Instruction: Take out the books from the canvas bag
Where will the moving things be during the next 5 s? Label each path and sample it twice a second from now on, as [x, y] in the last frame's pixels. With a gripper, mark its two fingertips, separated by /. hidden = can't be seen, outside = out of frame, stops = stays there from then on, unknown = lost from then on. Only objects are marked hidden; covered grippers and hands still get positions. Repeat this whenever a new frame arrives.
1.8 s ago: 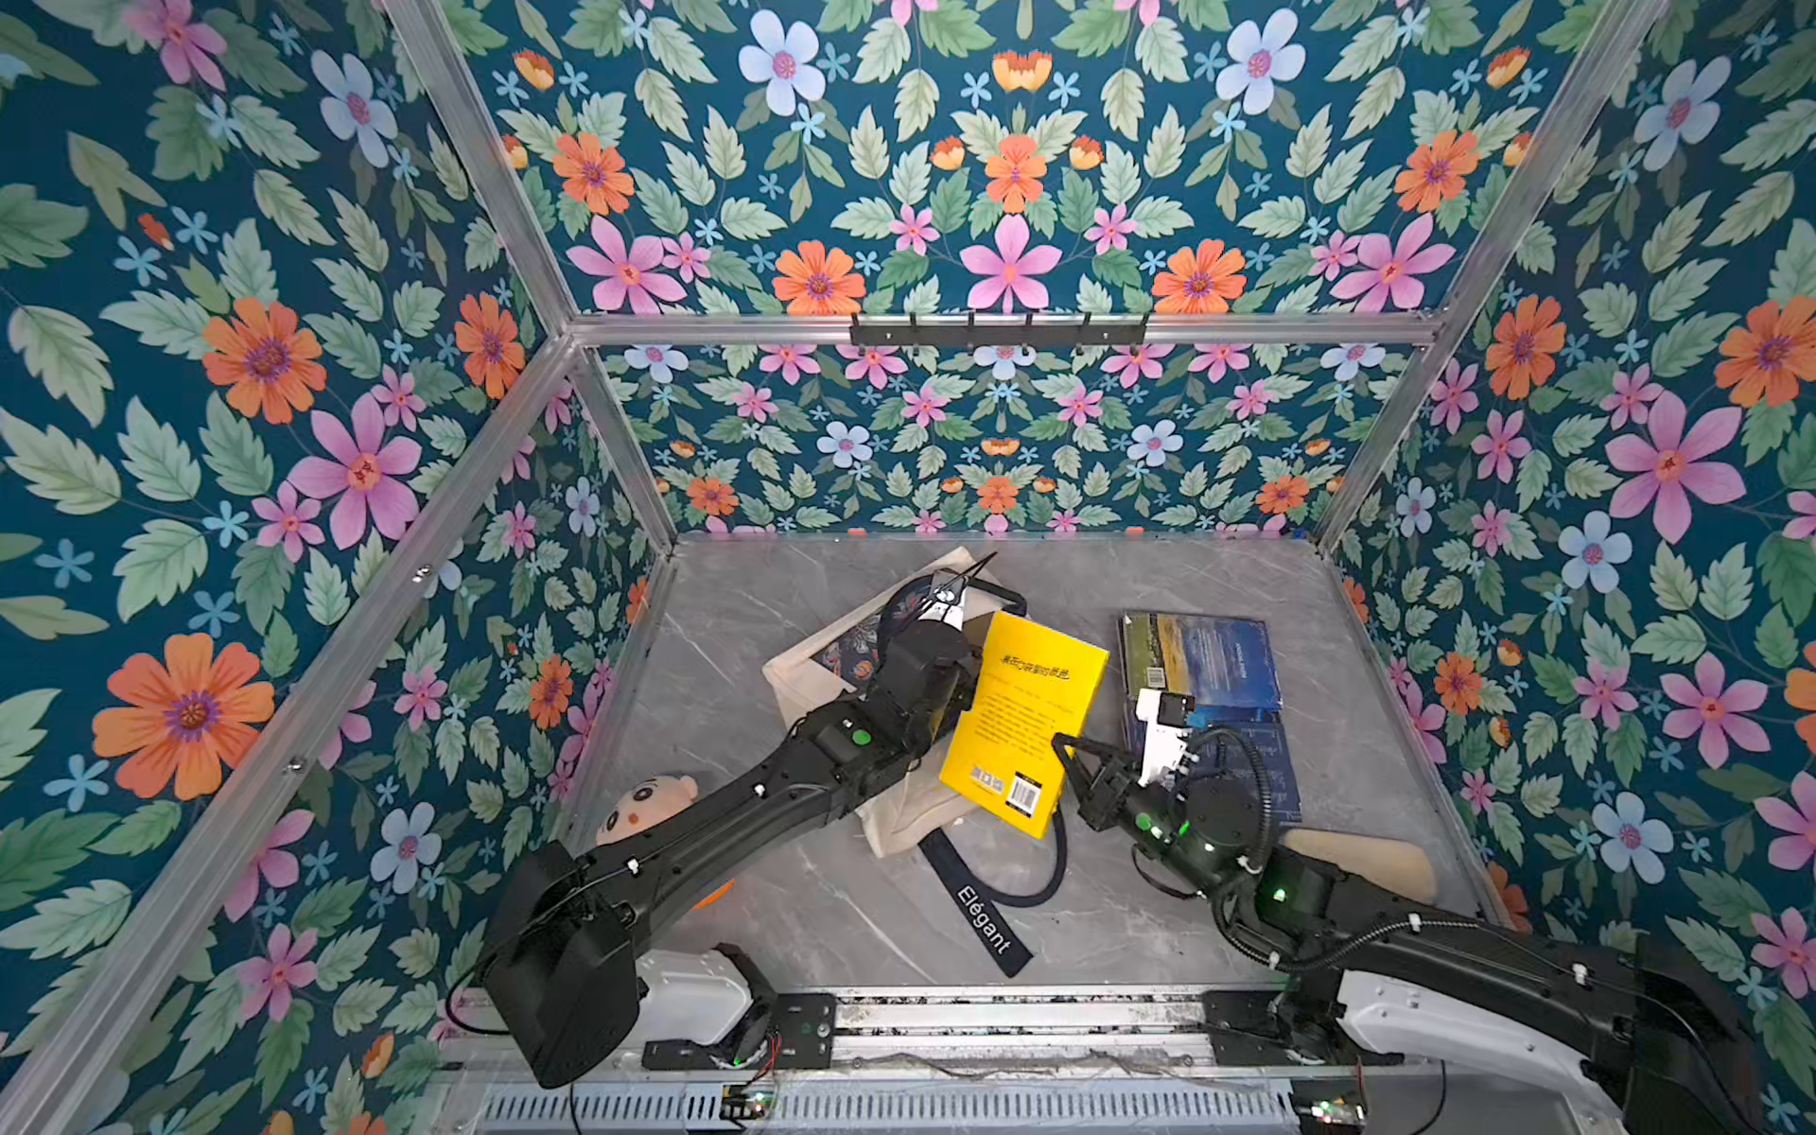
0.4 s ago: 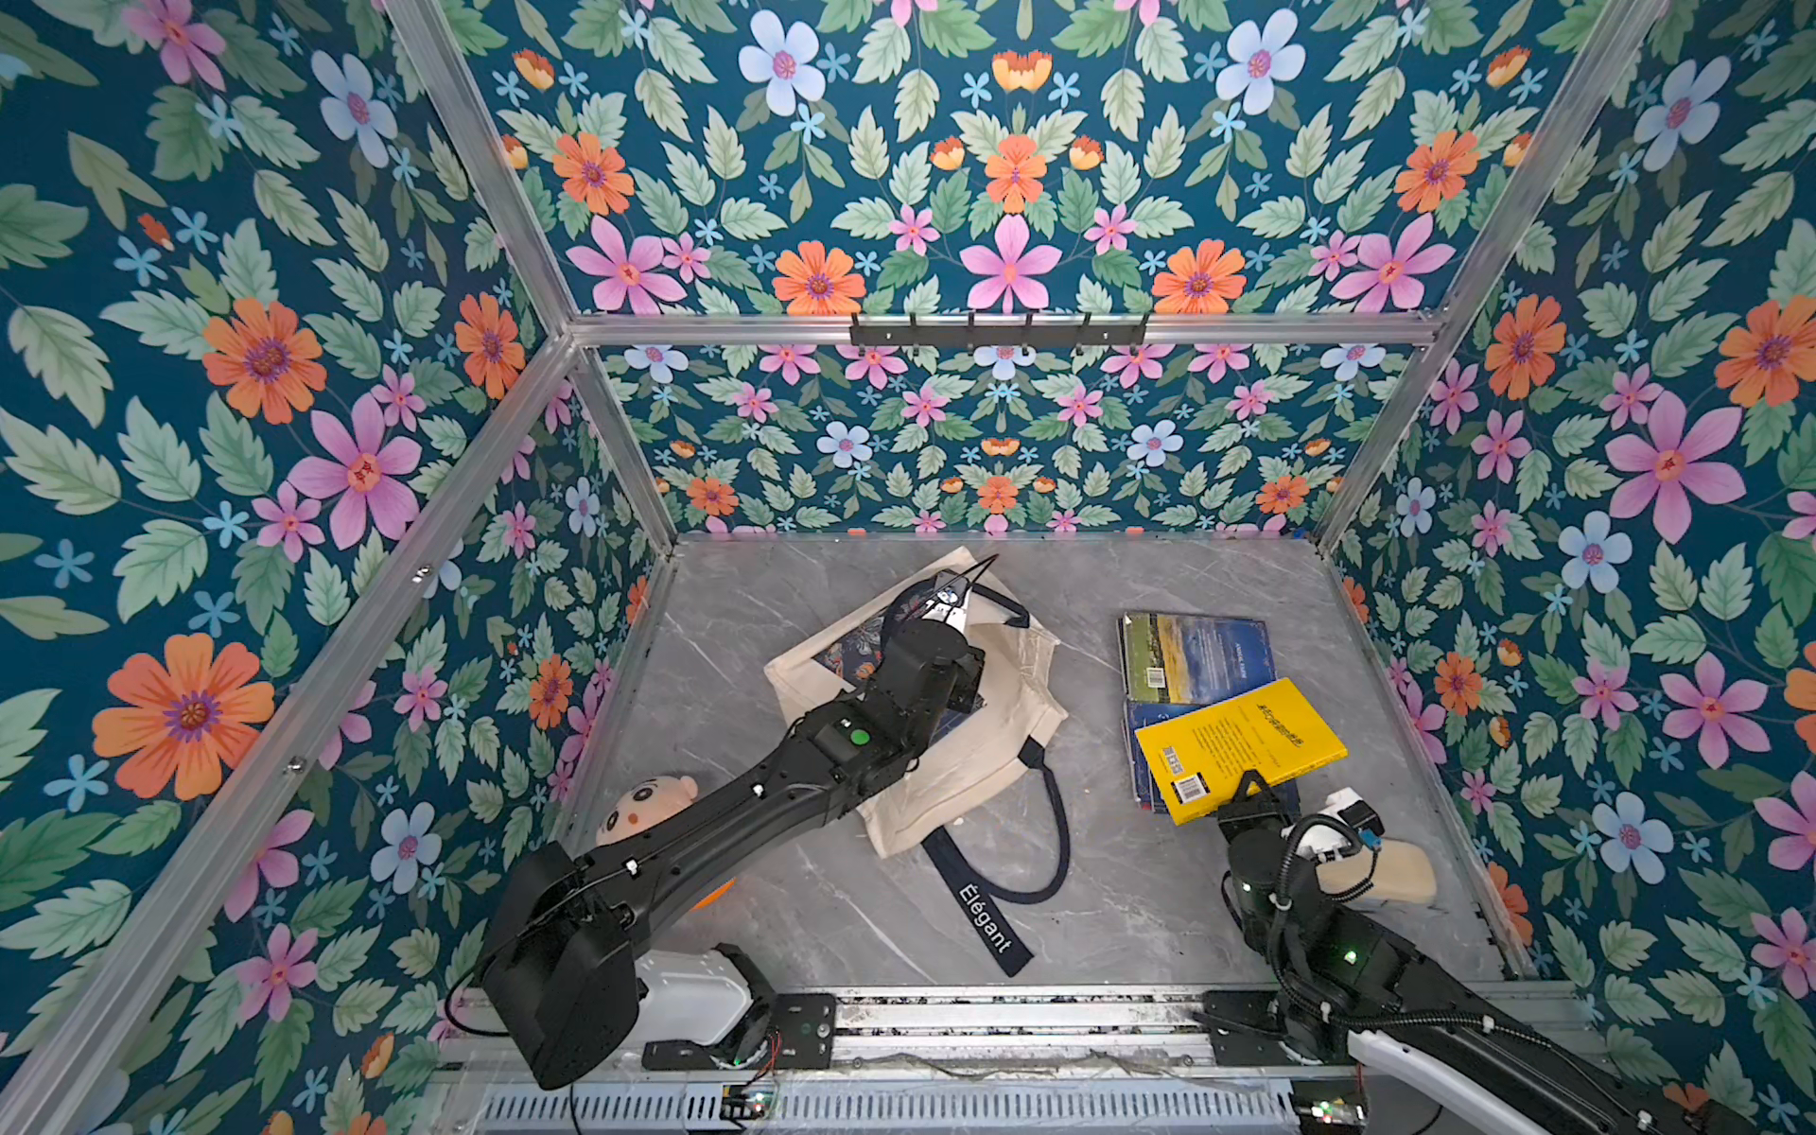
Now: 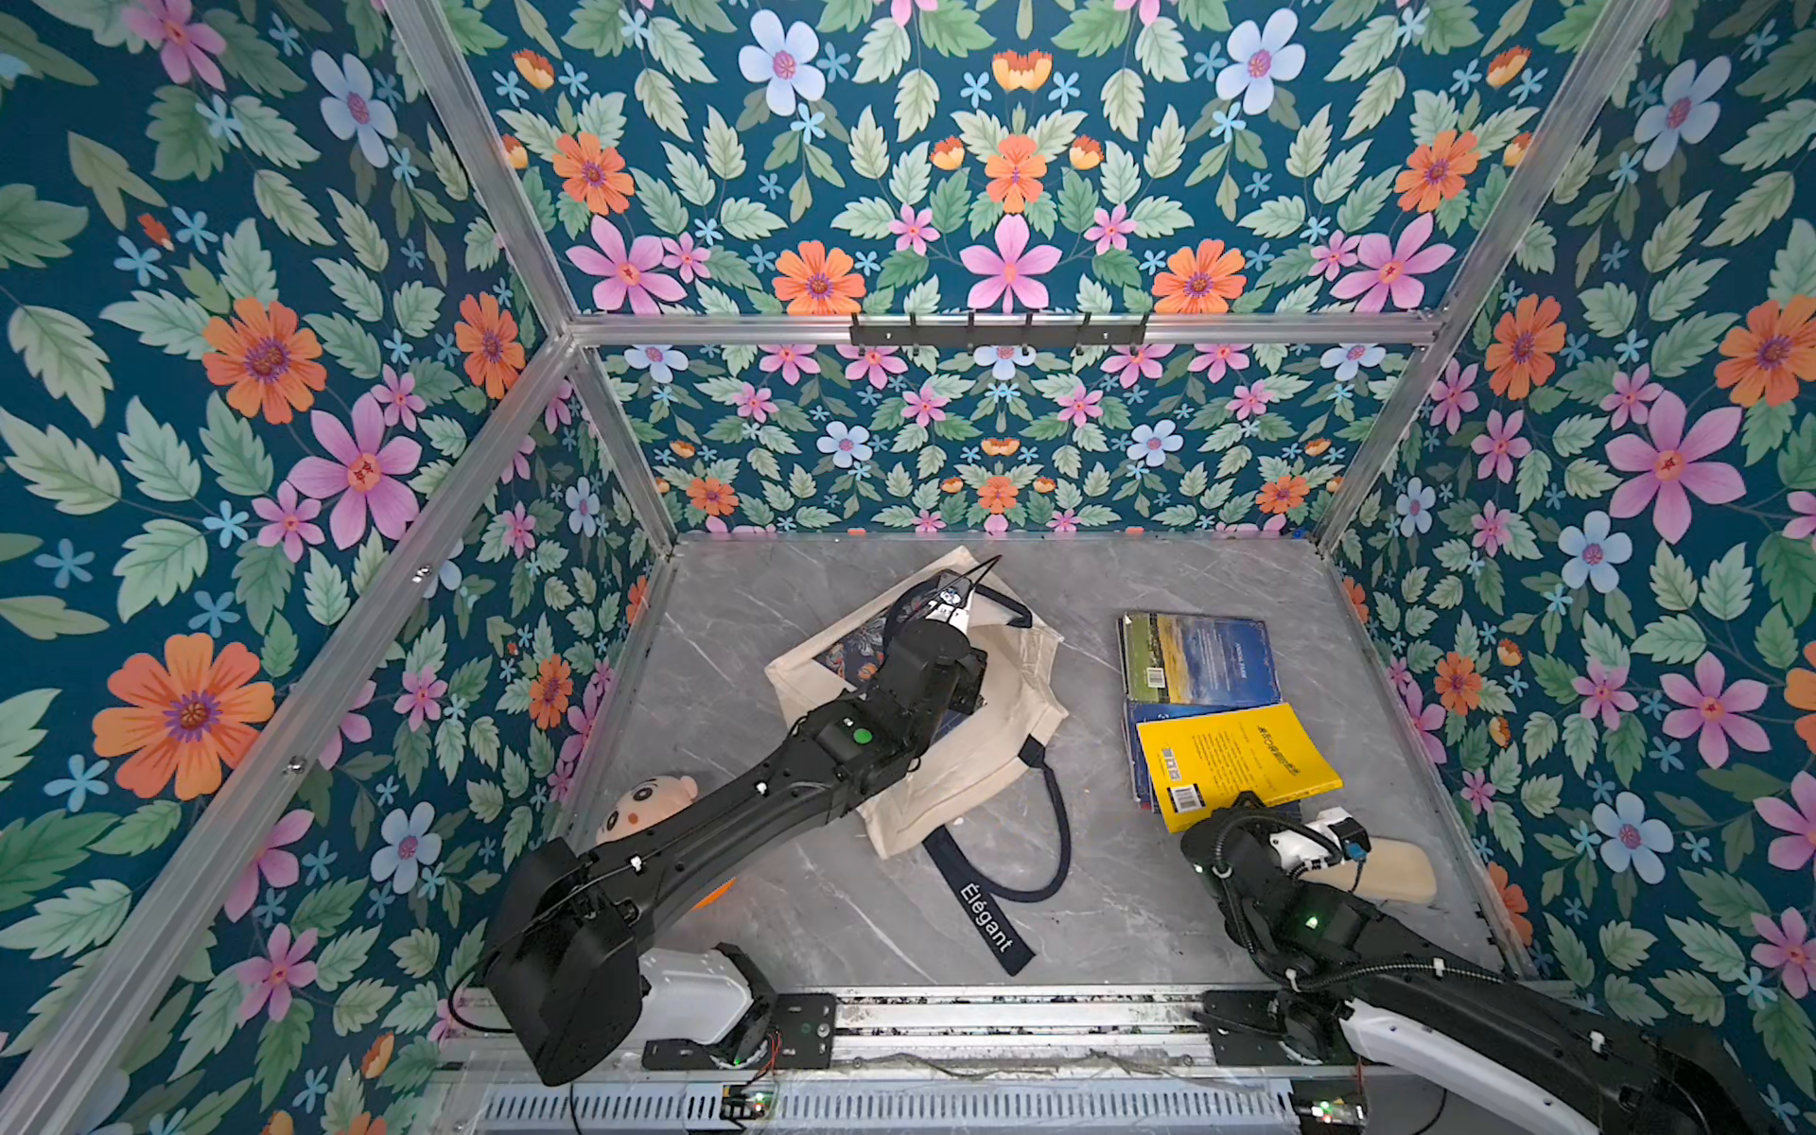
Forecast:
robot's right gripper: [1245, 798]/[1247, 805] [1218, 784]/[1224, 801] [1202, 766]/[1216, 812] [1207, 764]/[1230, 828] [1093, 739]/[1139, 777] [951, 766]/[1004, 785] [915, 763]/[966, 781] [921, 758]/[970, 779] [925, 755]/[968, 783] [922, 738]/[956, 766] [918, 731]/[947, 746]

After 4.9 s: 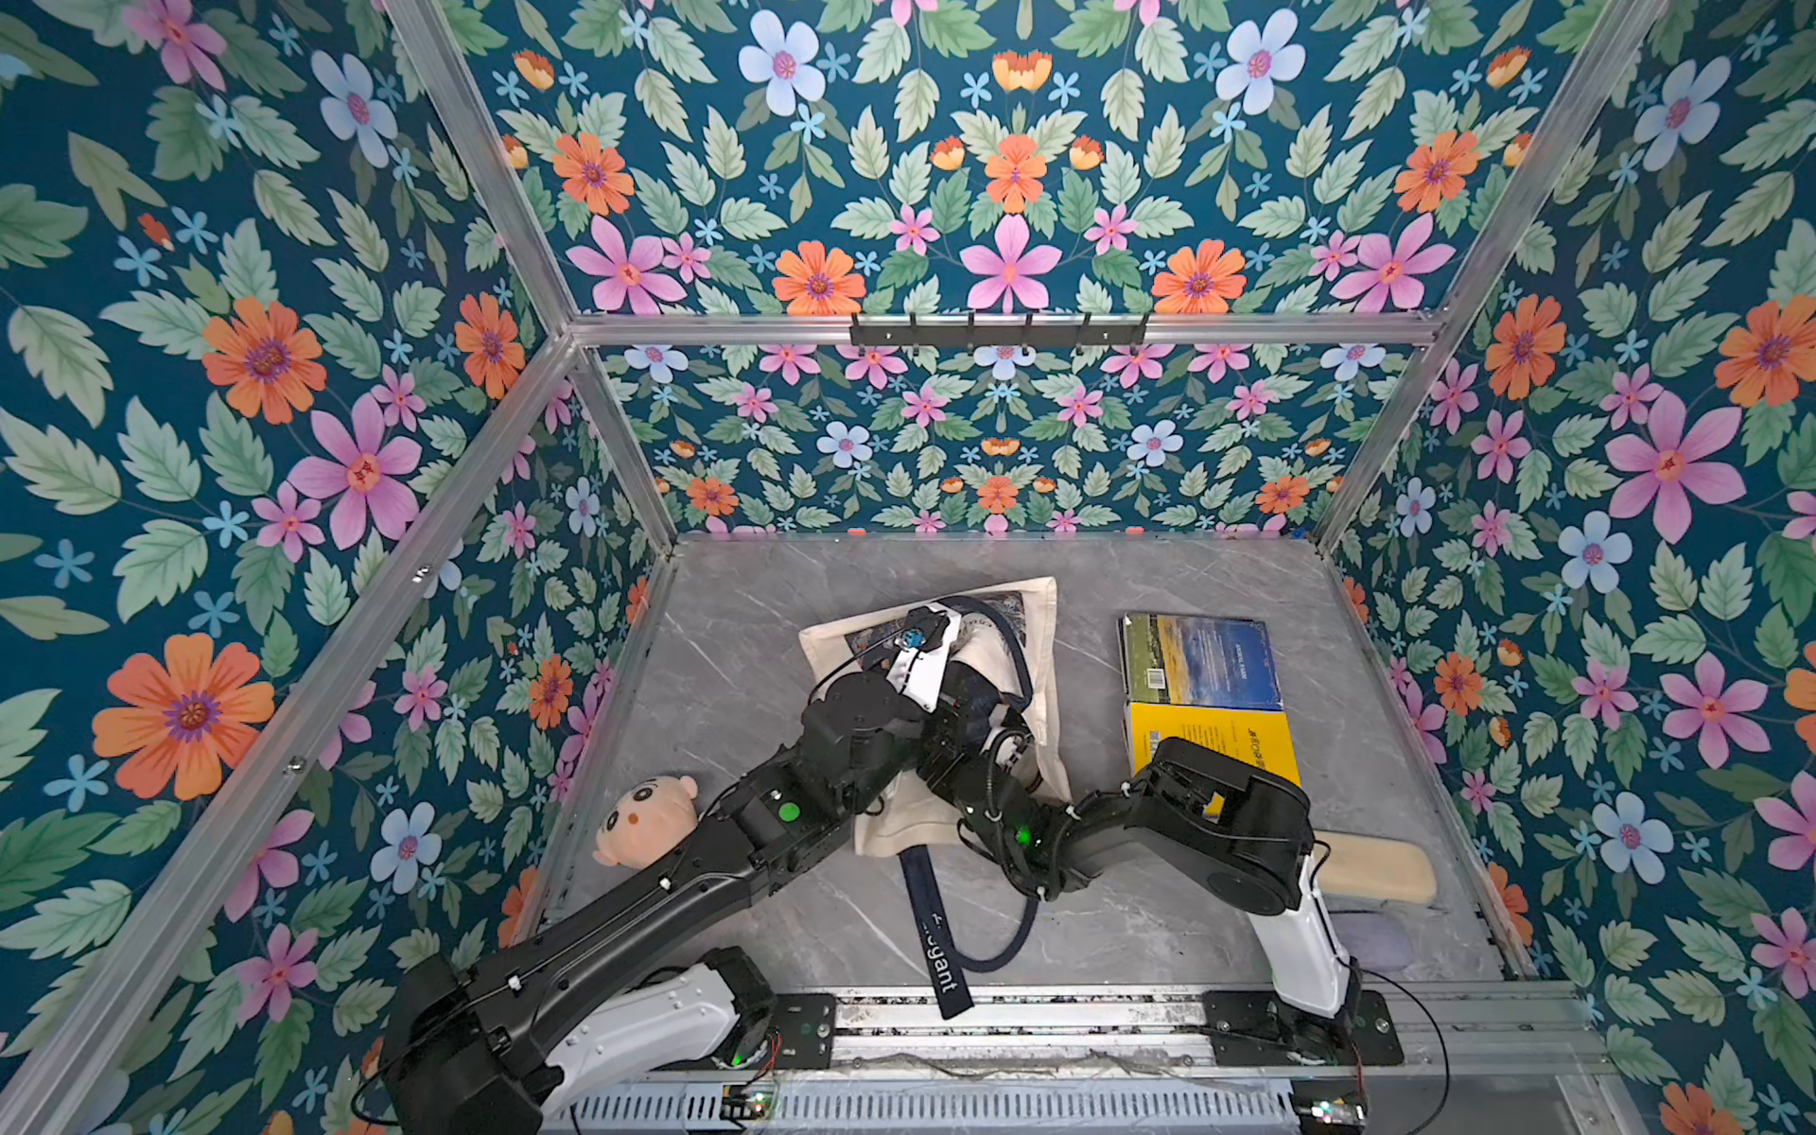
dark blue book: [939, 712] [944, 712] [948, 712] [946, 712] [943, 714] [942, 719] [940, 730] [947, 750] [981, 760] [1064, 739] [1165, 699]
robot's left gripper: [973, 656]/[974, 657] [973, 654]/[974, 655] [975, 655]/[976, 656] [976, 656]/[978, 657] [955, 643]/[956, 643] [952, 640]/[953, 640] [950, 637]/[951, 638] [949, 633]/[951, 633] [941, 629]/[943, 630] [921, 623]/[922, 624] [911, 620]/[912, 620]
robot's right gripper: [922, 730]/[951, 749] [914, 707]/[939, 719] [928, 696]/[945, 710] [933, 706]/[943, 715] [931, 717]/[935, 720] [935, 723]/[939, 726] [940, 735]/[945, 737] [940, 747]/[944, 748] [966, 768]/[971, 767] [1073, 755]/[1077, 753] [1162, 704]/[1167, 706]

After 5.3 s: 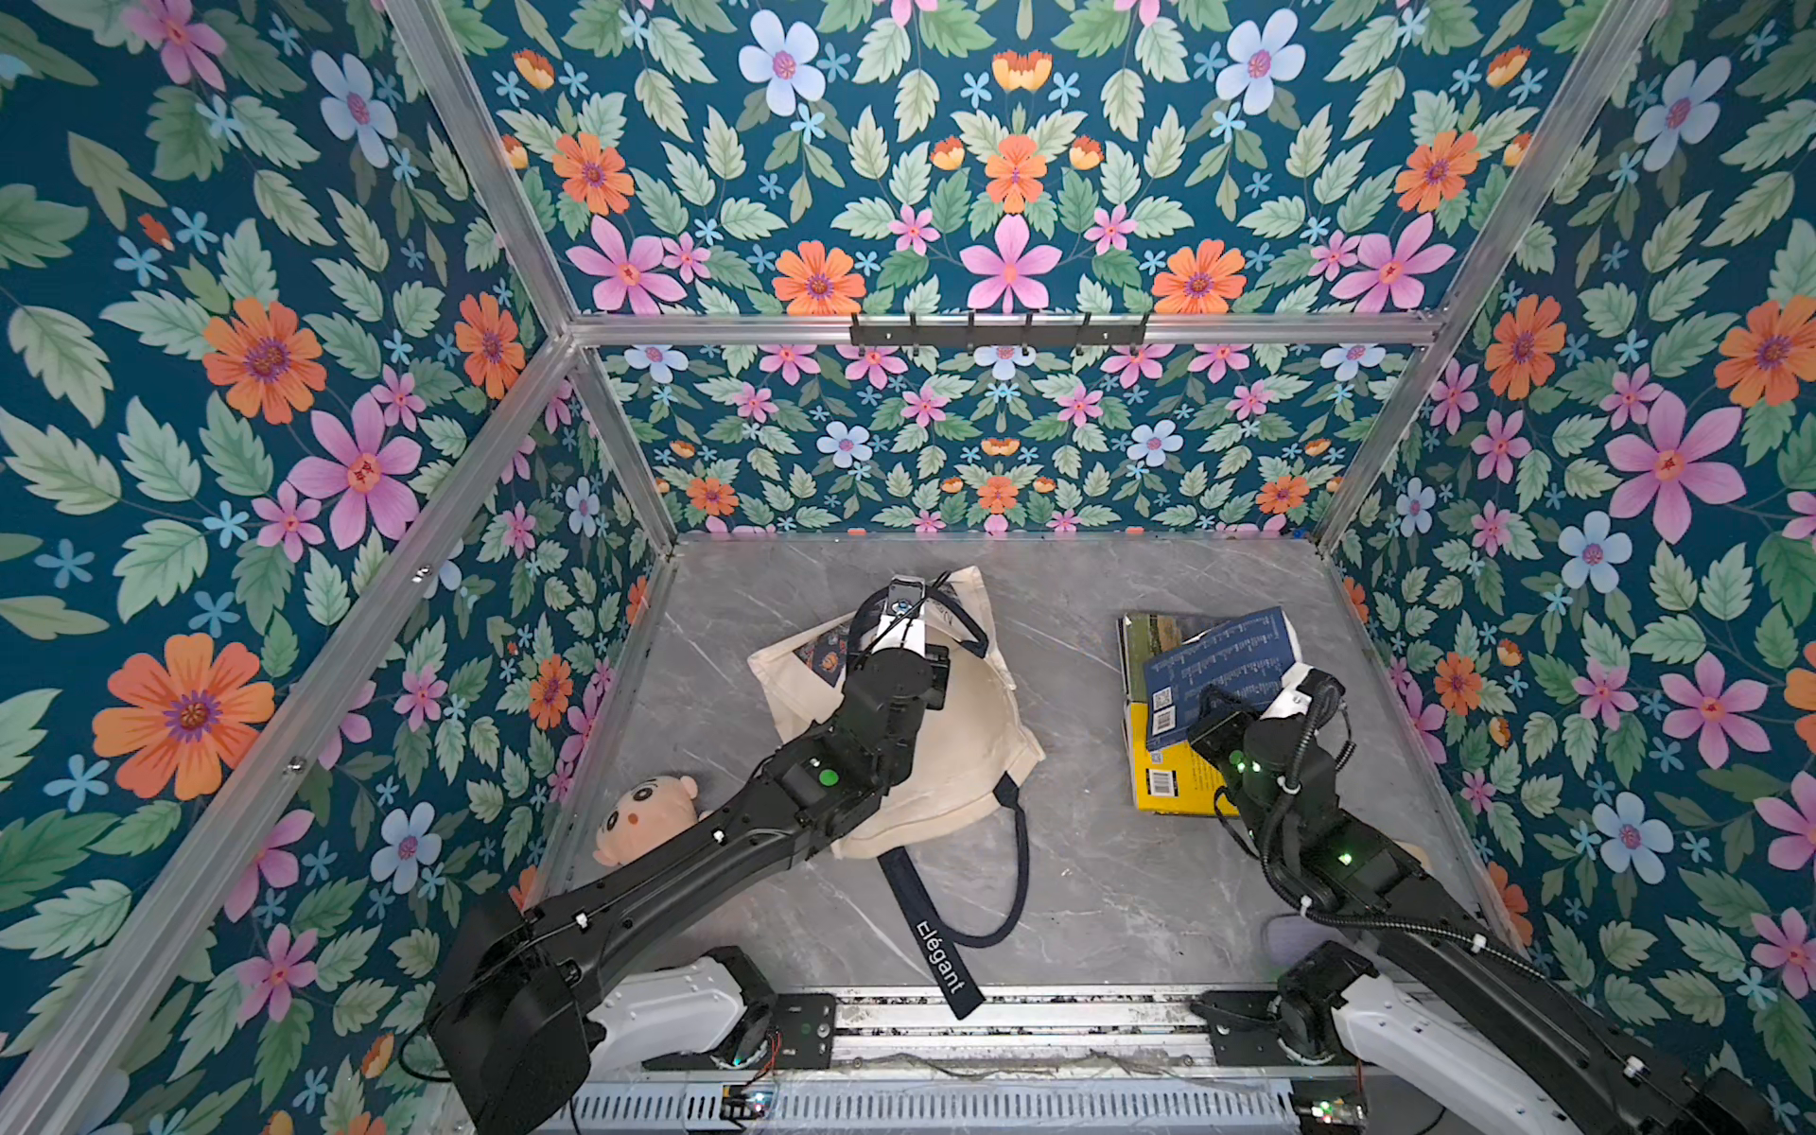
robot's right gripper: [1204, 690]/[1209, 694] [1229, 661]/[1232, 666] [1209, 652]/[1212, 657] [1200, 658]/[1202, 663] [1203, 664]/[1209, 687] [1196, 663]/[1206, 697] [1196, 656]/[1208, 690] [1194, 670]/[1206, 709] [1206, 672]/[1220, 716] [1209, 686]/[1227, 737] [1213, 697]/[1232, 751]

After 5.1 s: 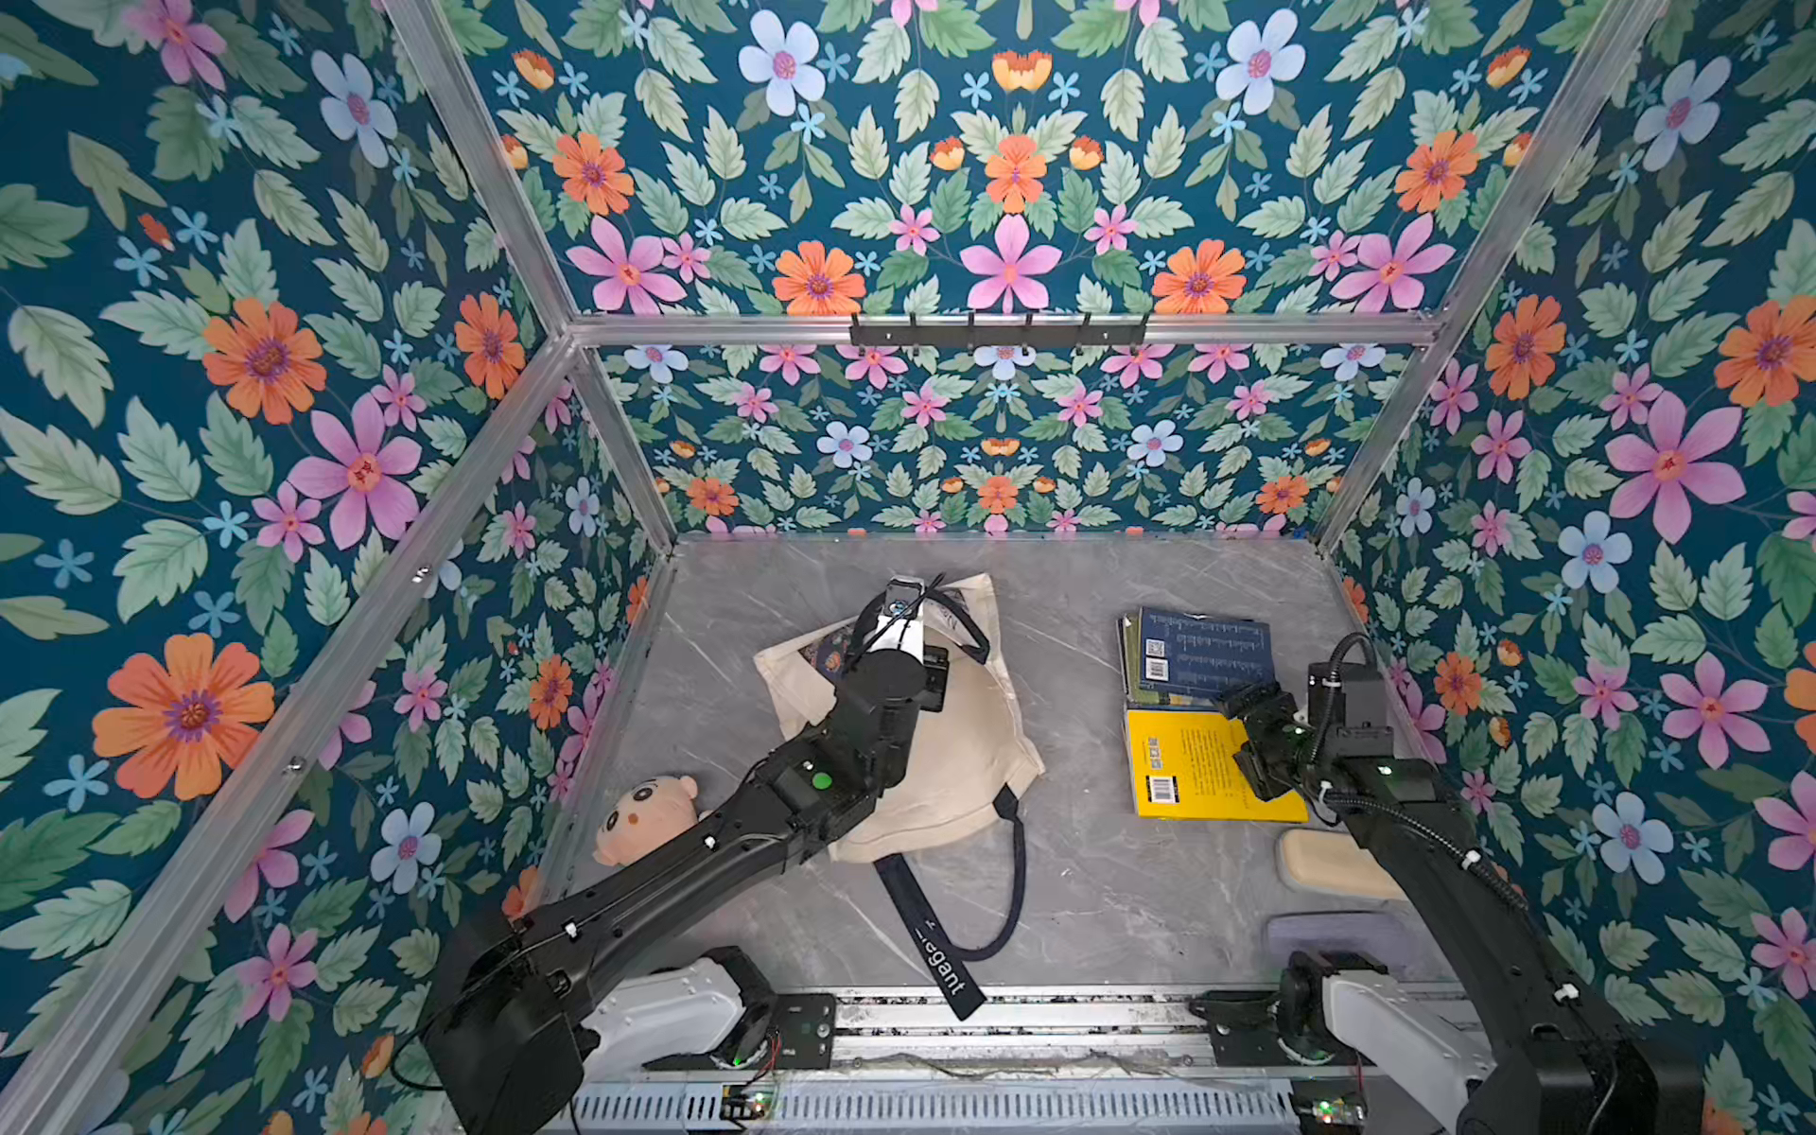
robot's left gripper: [913, 621]/[914, 621] [913, 619]/[914, 619] [918, 601]/[920, 601] [904, 593]/[905, 593] [898, 585]/[900, 585] [895, 586]/[896, 585] [894, 586]/[895, 586] [893, 590]/[894, 590] [898, 600]/[899, 599] [899, 605]/[901, 605] [872, 592]/[928, 587]
robot's right gripper: [1213, 697]/[1233, 751] [1185, 686]/[1214, 741] [1105, 714]/[1143, 748] [1058, 753]/[1102, 772] [1042, 819]/[1092, 825] [1003, 823]/[1049, 839] [972, 806]/[1010, 825] [962, 789]/[990, 805] [963, 775]/[972, 780] [965, 776]/[967, 777] [964, 762]/[966, 763]

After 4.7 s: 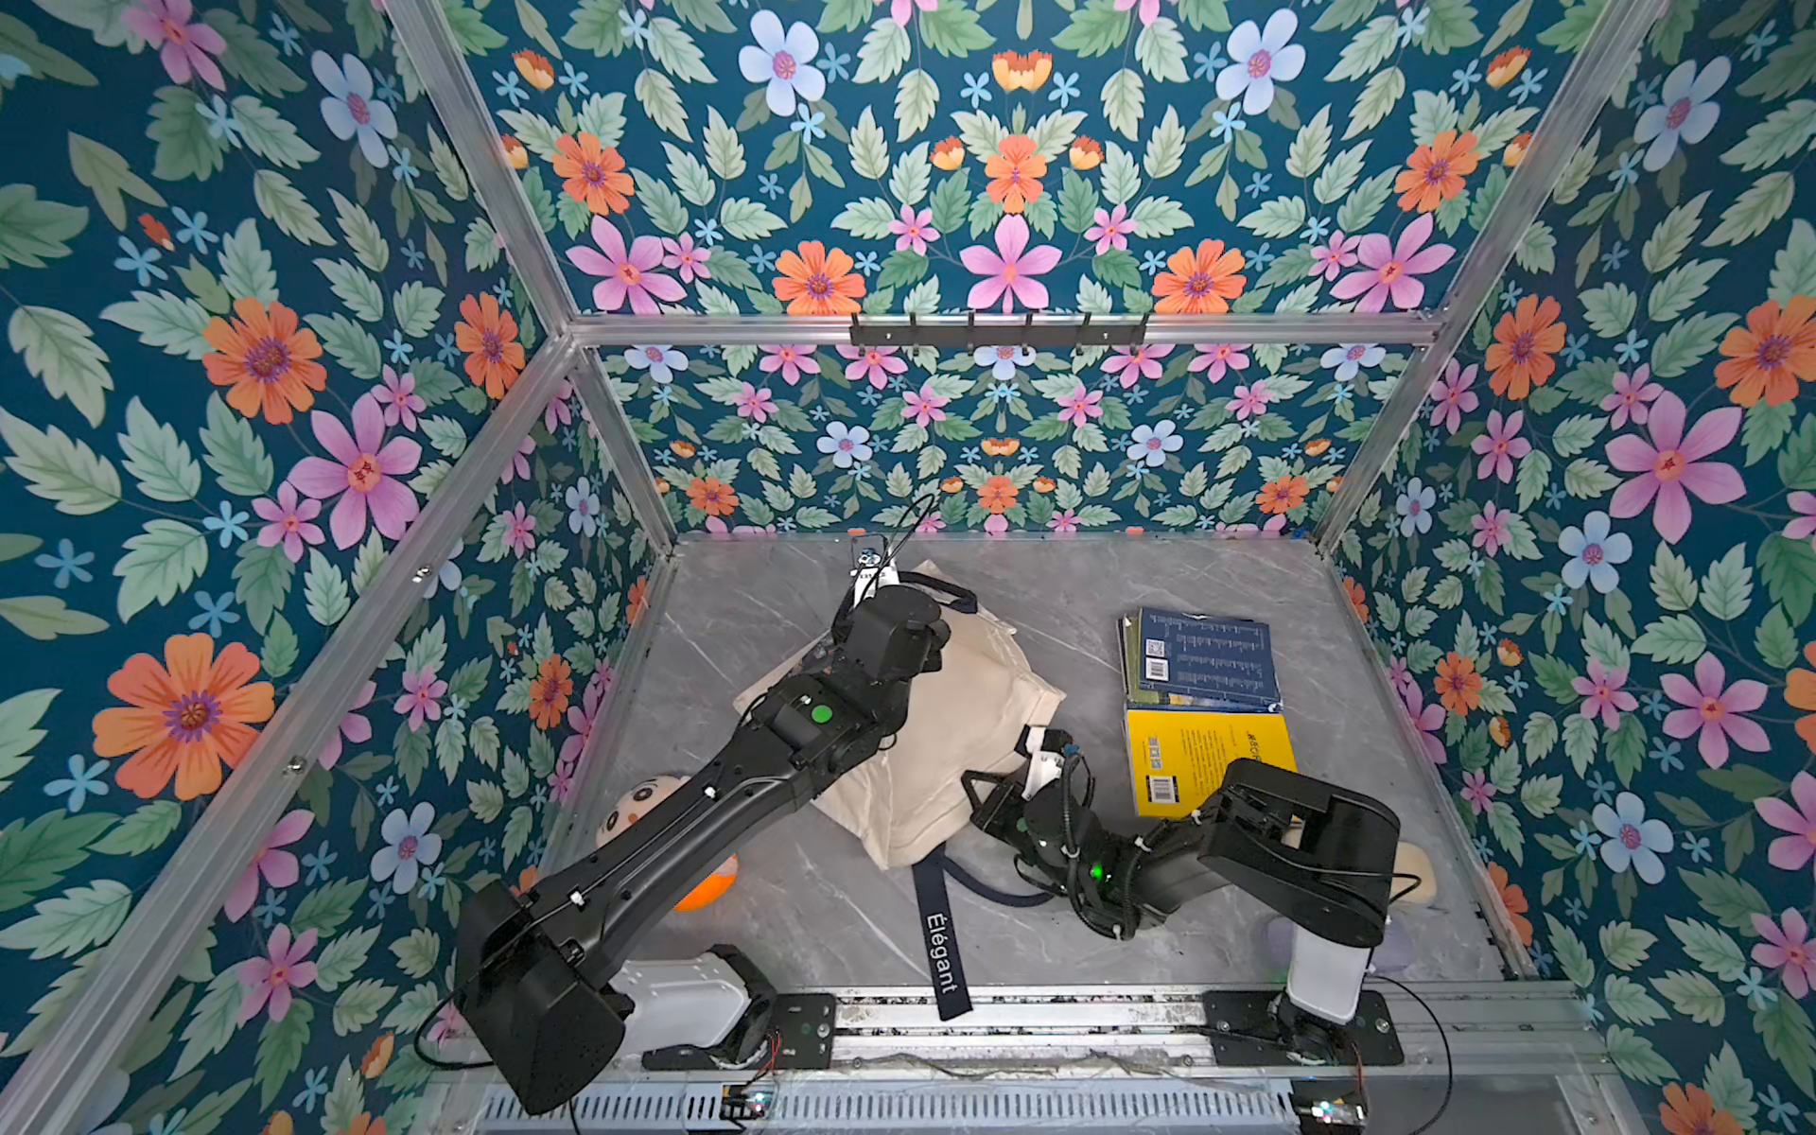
cream canvas bag with navy straps: [905, 712] [925, 721] [936, 681] [934, 655] [948, 658] stops
robot's left gripper: [895, 605]/[905, 604] [859, 571]/[936, 565] [796, 551]/[891, 539] [751, 635]/[843, 616] [741, 669]/[831, 648] [742, 683]/[831, 663] [743, 689]/[829, 667] [739, 691]/[826, 674] [728, 701]/[810, 685] [711, 694]/[788, 679] [692, 694]/[766, 676]
robot's right gripper: [966, 774]/[968, 775] [966, 761]/[968, 762] [970, 706]/[972, 707] [969, 675]/[971, 676] [994, 649]/[998, 651] [994, 629]/[1034, 641] [1028, 623]/[1084, 622] [1132, 687]/[1208, 675] [1197, 698]/[1278, 700] [1226, 702]/[1302, 713] [1223, 697]/[1294, 710]

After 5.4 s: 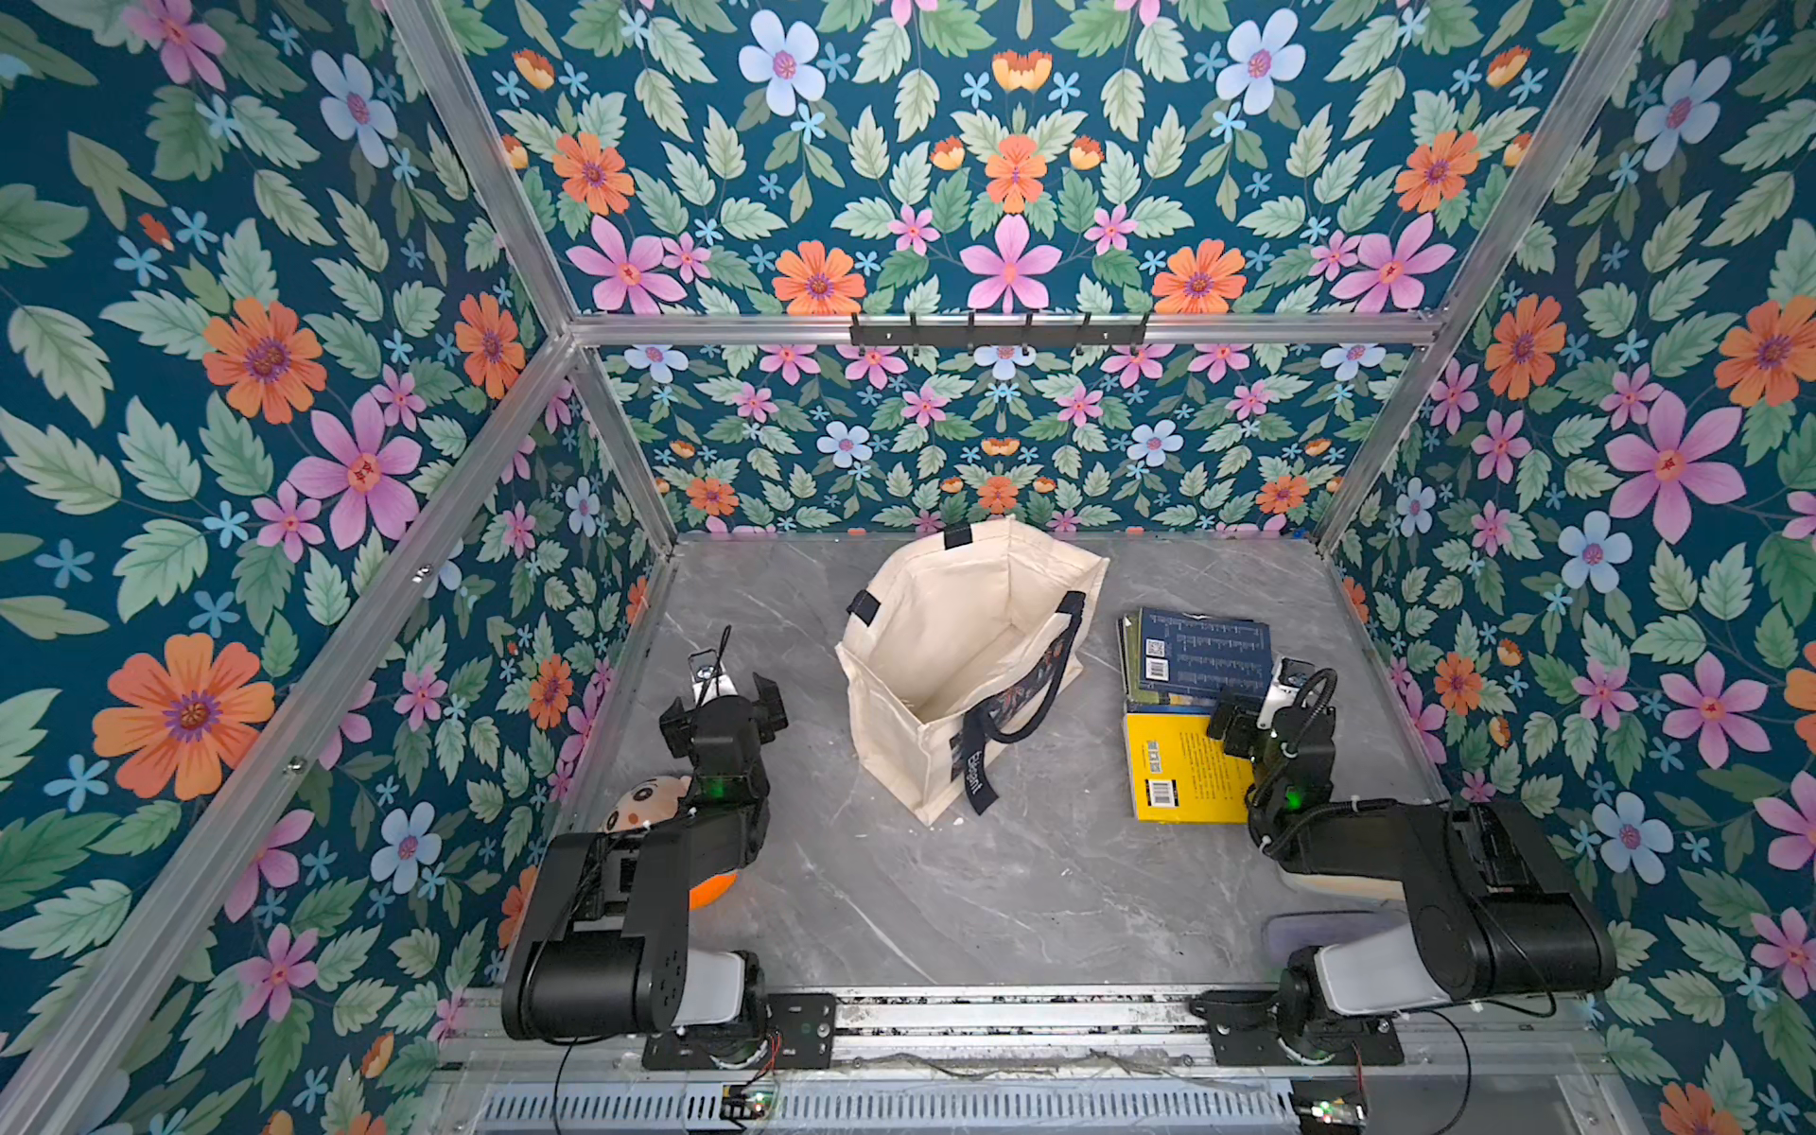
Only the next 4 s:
robot's left gripper: [678, 701]/[750, 679] [710, 696]/[779, 684] stops

